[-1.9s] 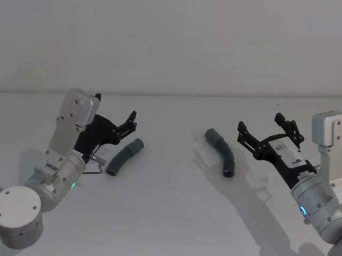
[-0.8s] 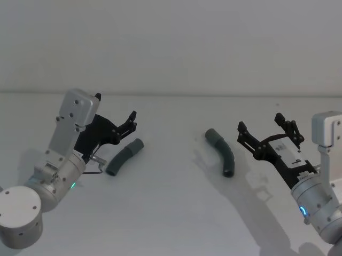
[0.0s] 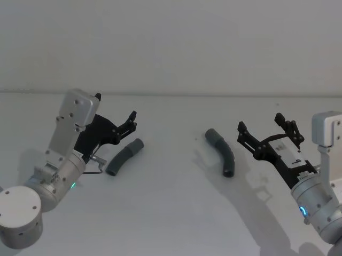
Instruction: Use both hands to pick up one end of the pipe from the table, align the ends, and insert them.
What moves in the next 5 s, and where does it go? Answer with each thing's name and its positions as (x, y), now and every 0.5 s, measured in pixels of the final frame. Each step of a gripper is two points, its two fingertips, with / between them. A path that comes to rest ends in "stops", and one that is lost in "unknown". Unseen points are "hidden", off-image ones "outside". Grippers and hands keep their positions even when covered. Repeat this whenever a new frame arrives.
left gripper: (98, 94)/(134, 112) (99, 95)/(134, 113) (103, 100)/(137, 120) (104, 114)/(134, 133) (108, 123)/(136, 142) (108, 126)/(136, 145) (110, 129)/(137, 148) (111, 131)/(137, 150) (112, 133)/(138, 152) (114, 137)/(139, 155) (119, 141)/(137, 153)

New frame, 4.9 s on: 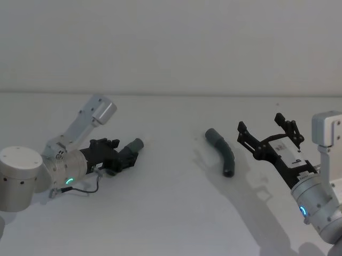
right gripper: (241, 122)/(278, 114) (241, 122)/(278, 114) (240, 123)/(277, 114) (235, 126)/(272, 116) (221, 136)/(255, 123) (207, 147)/(238, 130) (207, 150)/(237, 134) (211, 152)/(241, 137) (211, 155)/(240, 141) (210, 157)/(239, 143) (210, 156)/(237, 145)

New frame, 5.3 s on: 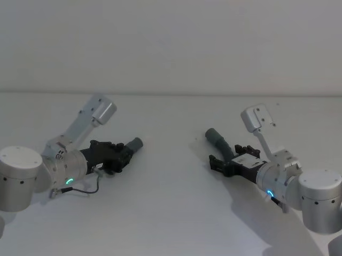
gray hose with white connector: (125, 153) (125, 153) (125, 153) (126, 153) (126, 139) (126, 125) (126, 127) (130, 131) (134, 132) (138, 133) (140, 133)
gray corrugated hose: (223, 150) (222, 151) (220, 151) (220, 149) (223, 133) (227, 117) (223, 125) (217, 135) (214, 137) (210, 138) (206, 136)
left gripper: (122, 145)/(133, 152) (122, 145)/(133, 152) (122, 145)/(133, 152) (124, 144)/(134, 151) (124, 130)/(133, 139) (125, 116)/(133, 126) (125, 118)/(132, 130) (129, 122)/(134, 134) (133, 123)/(138, 135) (137, 124)/(141, 137) (140, 123)/(144, 137)
right gripper: (211, 156)/(236, 146) (217, 153)/(230, 148) (219, 154)/(229, 149) (219, 152)/(229, 147) (222, 137)/(232, 130) (226, 121)/(236, 113) (224, 131)/(232, 119) (219, 141)/(226, 129) (216, 142)/(223, 130) (212, 143)/(219, 131) (209, 142)/(216, 129)

